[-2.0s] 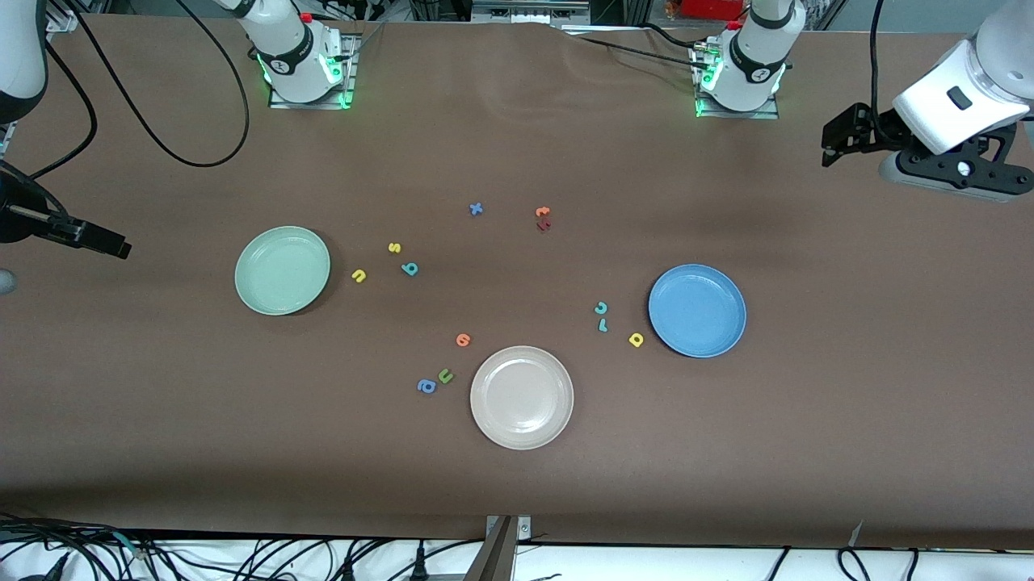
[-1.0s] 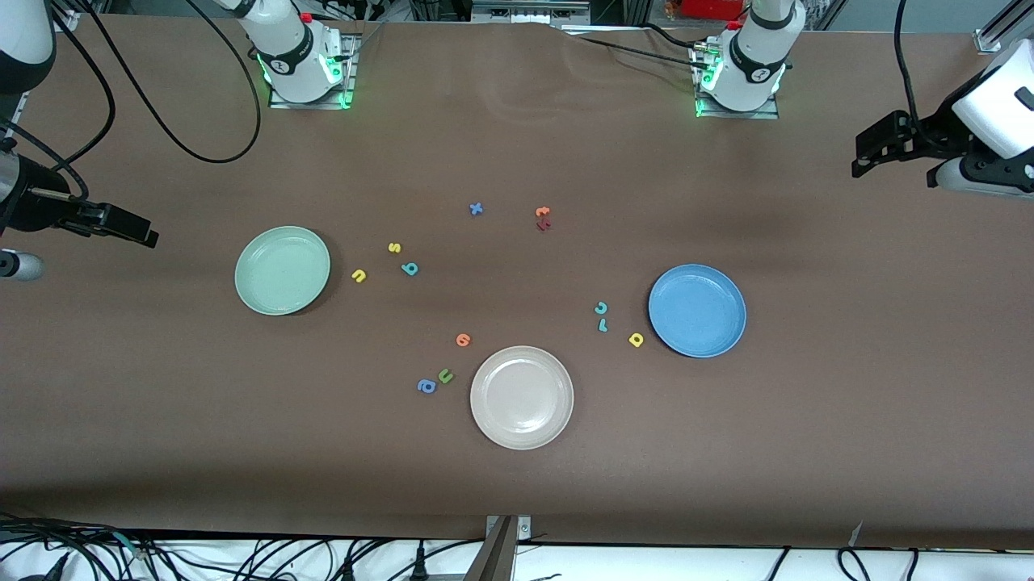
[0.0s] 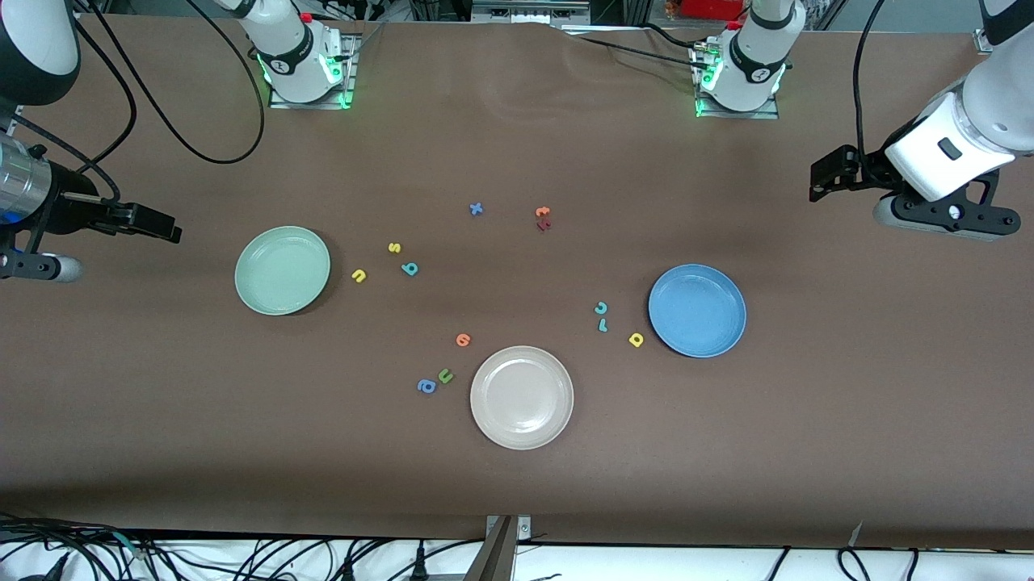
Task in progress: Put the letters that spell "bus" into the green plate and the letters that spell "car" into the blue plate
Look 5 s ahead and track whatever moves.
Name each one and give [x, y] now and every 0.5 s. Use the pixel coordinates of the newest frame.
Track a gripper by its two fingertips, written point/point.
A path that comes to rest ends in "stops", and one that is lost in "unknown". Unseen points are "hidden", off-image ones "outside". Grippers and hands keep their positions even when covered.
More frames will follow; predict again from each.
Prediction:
robot's left gripper: [814, 194]/[878, 205] [804, 195]/[869, 202] [801, 200]/[864, 207] [798, 202]/[861, 208] [797, 199]/[859, 206] [798, 191]/[861, 202] [796, 191]/[859, 202] [739, 221]/[797, 237] [642, 275]/[687, 298] [613, 297]/[647, 321] [621, 312]/[643, 337]
robot's right gripper: [120, 230]/[177, 237] [120, 231]/[177, 238] [122, 232]/[178, 239] [125, 232]/[181, 238] [128, 231]/[185, 238] [129, 231]/[185, 238] [134, 232]/[191, 237] [169, 234]/[224, 242] [280, 242]/[330, 255] [351, 250]/[394, 257] [370, 250]/[408, 255]

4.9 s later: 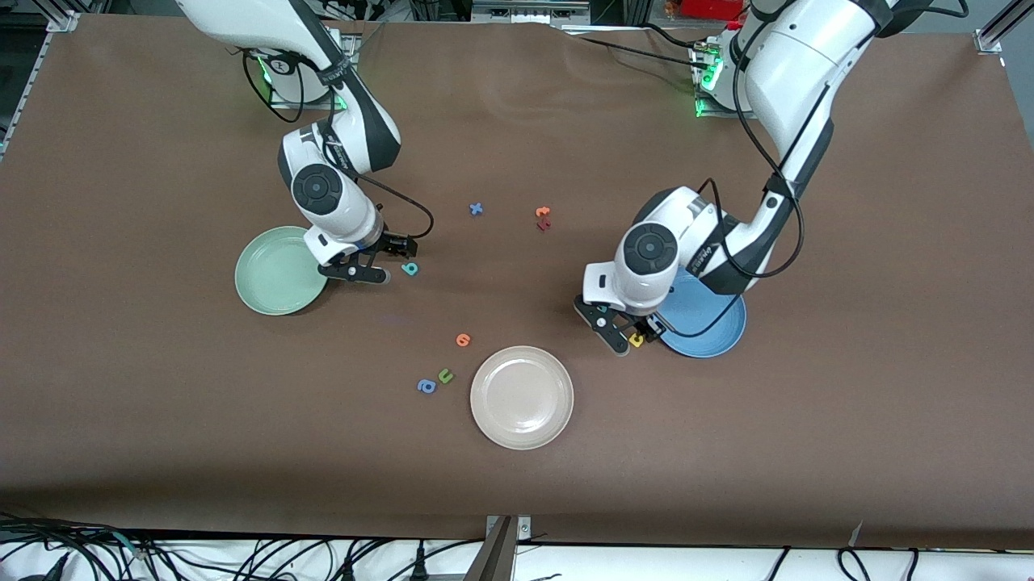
yellow letter a: [637, 339] [637, 339] [637, 339] [650, 339] hidden hidden [700, 308] stops
robot's left gripper: [618, 308]/[640, 332] [628, 326]/[647, 352] [629, 331]/[640, 348] [644, 335]/[651, 346] [684, 328]/[699, 348] [636, 304]/[667, 337] [597, 309]/[630, 328] [592, 318]/[609, 326] [602, 323]/[608, 326] [629, 323]/[634, 325] [687, 311]/[698, 317]
robot's right gripper: [368, 250]/[406, 255] [380, 250]/[413, 254] [387, 248]/[414, 251] [395, 249]/[407, 250] [369, 244]/[381, 246] [271, 262]/[284, 263] [249, 272]/[264, 273] [250, 270]/[293, 273] [357, 261]/[393, 276] [391, 265]/[421, 283] [396, 269]/[420, 284]

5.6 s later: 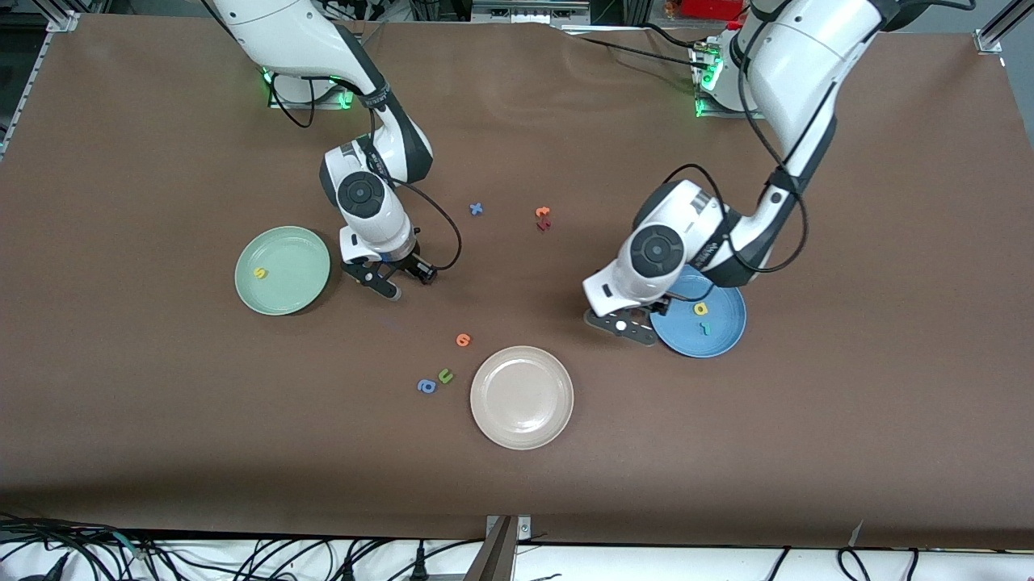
robot's left gripper: [606, 292]/[647, 307] [587, 301]/[618, 313] [596, 307]/[608, 311] [629, 307]/[640, 312] [671, 308]/[699, 322] [682, 272]/[732, 290] [751, 216]/[818, 226] [801, 231]/[865, 241] [818, 200]/[883, 209] [812, 196]/[878, 205] [808, 192]/[875, 202]
robot's right gripper: [406, 267]/[426, 280] [411, 270]/[423, 277] [334, 264]/[349, 271] [265, 265]/[281, 268] [270, 264]/[295, 267] [302, 257]/[341, 270] [355, 271]/[378, 285] [350, 272]/[372, 285] [347, 269]/[368, 282] stops

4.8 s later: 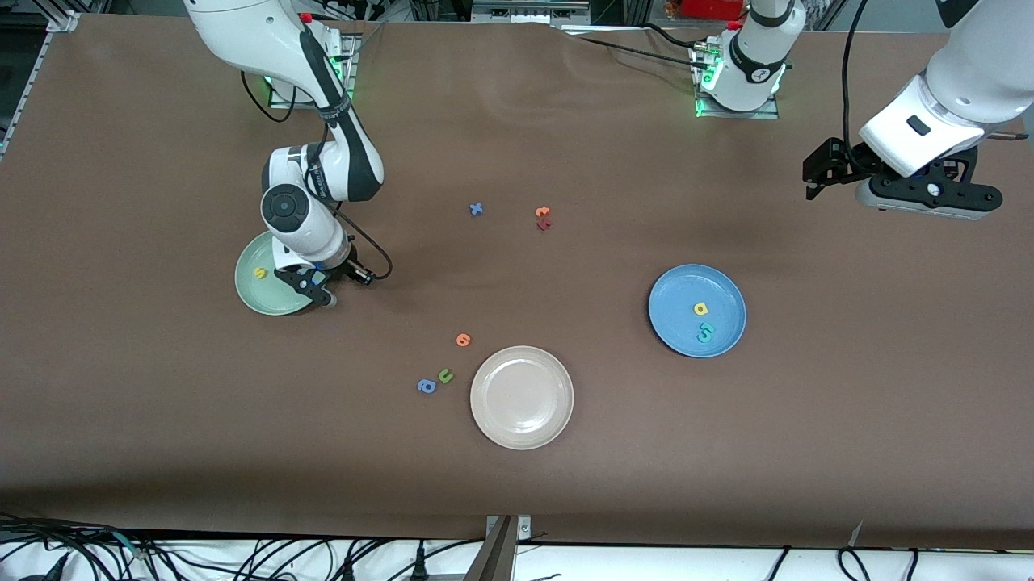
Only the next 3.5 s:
robot's right gripper: [351, 272]/[365, 281] [354, 273]/[363, 279] [343, 261]/[353, 266] [290, 260]/[301, 265] [291, 261]/[303, 266] [267, 257]/[306, 271] [206, 229]/[256, 241] [139, 222]/[196, 230]

